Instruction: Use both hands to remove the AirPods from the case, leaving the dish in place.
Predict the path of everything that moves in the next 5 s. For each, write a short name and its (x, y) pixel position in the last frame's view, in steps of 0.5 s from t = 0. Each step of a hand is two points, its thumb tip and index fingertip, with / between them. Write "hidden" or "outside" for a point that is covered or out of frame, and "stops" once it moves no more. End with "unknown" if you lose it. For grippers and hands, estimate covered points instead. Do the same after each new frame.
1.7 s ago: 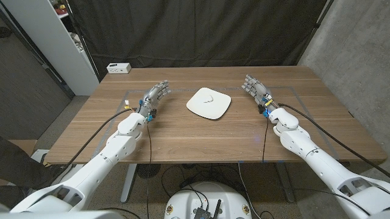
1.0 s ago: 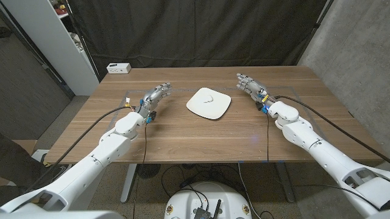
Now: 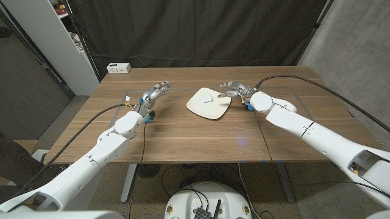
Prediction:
white AirPods case: (208, 99) (208, 99) (208, 99) (208, 99) (208, 98) (208, 94) (207, 85) (203, 77) (199, 73) (196, 71) (194, 72)
left robot hand: (169, 89)/(168, 82) (168, 89)/(166, 81) (167, 89)/(165, 81) (166, 89)/(164, 82) (168, 88)/(165, 82) (170, 86)/(169, 81) (174, 83)/(177, 79) (181, 81)/(186, 76) (183, 80)/(187, 72) (183, 79)/(186, 67) (185, 78)/(190, 67)
right robot hand: (218, 96)/(220, 86) (211, 99)/(213, 89) (205, 102)/(207, 92) (206, 102)/(204, 95) (205, 102)/(205, 96) (205, 97)/(205, 92) (205, 87)/(203, 82) (204, 80)/(198, 73) (202, 76)/(194, 69) (200, 74)/(191, 66) (198, 75)/(190, 67)

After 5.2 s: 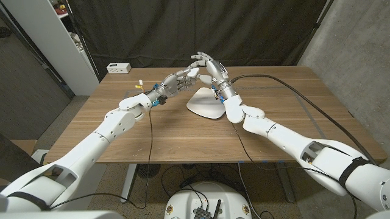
left robot hand: (187, 78)/(191, 68) (191, 76)/(193, 71) (193, 75)/(194, 72) (194, 77)/(194, 73) (194, 77)/(194, 73) (193, 77)/(192, 72) (191, 75)/(189, 70) (190, 71)/(189, 63) (190, 70)/(189, 60) (192, 72)/(192, 62) (193, 73)/(193, 63)
right robot hand: (197, 75)/(189, 68) (199, 78)/(188, 69) (199, 78)/(188, 69) (200, 77)/(188, 67) (202, 79)/(190, 66) (204, 80)/(196, 66) (206, 81)/(202, 67) (209, 84)/(204, 71) (208, 84)/(202, 74) (206, 78)/(201, 71) (203, 75)/(200, 70)

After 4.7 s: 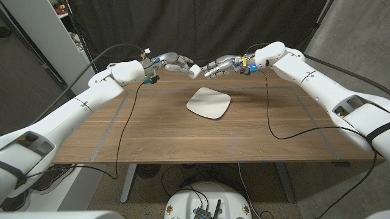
left robot hand: (193, 73)/(193, 63) (193, 73)/(193, 63) (193, 74)/(193, 64) (193, 74)/(192, 64) (192, 74)/(191, 64) (191, 73)/(191, 65) (190, 73)/(191, 68) (190, 73)/(191, 71) stops

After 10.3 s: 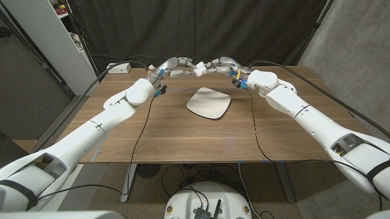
white AirPods case: (200, 69) (200, 70) (200, 70) (200, 70) (203, 69) (207, 66) (214, 61) stops
white AirPod earbud: (197, 70) (197, 71) (197, 71) (197, 70) (197, 69) (193, 71) (188, 79) (183, 89) (178, 100) (172, 109) (168, 114)
left robot hand: (196, 74)/(196, 68) (196, 74)/(196, 68) (196, 74)/(197, 69) (195, 72)/(196, 68) (196, 69)/(196, 67) (193, 71)/(192, 67) (187, 78)/(187, 75) (182, 88)/(183, 87) (177, 98)/(179, 98) (171, 107)/(174, 107) (167, 112)/(170, 113)
right robot hand: (204, 72)/(204, 66) (203, 72)/(203, 66) (203, 72)/(203, 66) (203, 72)/(203, 66) (206, 71)/(206, 66) (210, 69)/(210, 64) (217, 64)/(217, 59) stops

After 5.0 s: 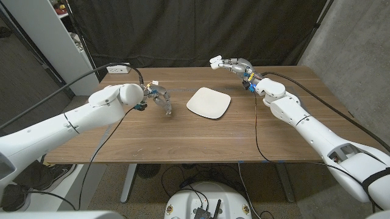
white AirPods case: (216, 62) (216, 62) (215, 63) (215, 64) (215, 63) (215, 63) (214, 64) (212, 65) (210, 67) (208, 68) (206, 69)
left robot hand: (167, 111)/(170, 113) (166, 114)/(169, 116) (164, 117)/(168, 118) (164, 117)/(168, 117) (169, 98)/(172, 97) (175, 80)/(177, 77) (188, 68)/(186, 62) (195, 65)/(194, 59) (199, 65)/(198, 60) (202, 66)/(203, 61) (202, 68)/(205, 63)
right robot hand: (219, 65)/(219, 61) (219, 65)/(220, 61) (218, 66)/(219, 61) (218, 67)/(219, 63) (218, 66)/(219, 62) (218, 66)/(219, 62) (217, 67)/(218, 62) (215, 69)/(216, 64) (213, 70)/(214, 65) (210, 72)/(211, 65) (208, 73)/(209, 66)

